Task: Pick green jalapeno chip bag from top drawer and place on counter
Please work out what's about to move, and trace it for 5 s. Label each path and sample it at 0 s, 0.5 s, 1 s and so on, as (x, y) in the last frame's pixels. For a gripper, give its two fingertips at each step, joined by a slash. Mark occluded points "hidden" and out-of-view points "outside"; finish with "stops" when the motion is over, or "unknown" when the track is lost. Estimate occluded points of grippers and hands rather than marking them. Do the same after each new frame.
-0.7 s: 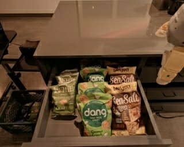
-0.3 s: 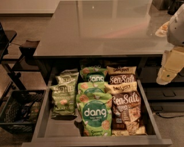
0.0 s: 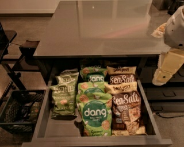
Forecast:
robot gripper: (157, 84)/(153, 35) (133, 89)/(133, 45) (123, 90)/(124, 47) (115, 91)/(117, 49) (98, 98)/(100, 57) (82, 101)/(83, 60) (78, 102)/(79, 62) (74, 105)/(75, 65) (68, 107)/(70, 70) (65, 105)/(67, 74) (64, 104)/(66, 75)

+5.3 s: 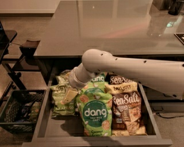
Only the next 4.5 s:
green jalapeno chip bag: (64, 99) (64, 100) (64, 100) (63, 102) (63, 103) (63, 103) (64, 103) (64, 101) (64, 100) (65, 94)
robot gripper: (64, 103)/(65, 76) (62, 104)/(64, 77) (62, 104)/(64, 76) (63, 105)/(64, 79) (62, 105)/(64, 81) (60, 99)/(62, 87) (61, 95)/(61, 92) (61, 94)/(60, 91) (61, 94)/(59, 89) (62, 89)/(61, 84)

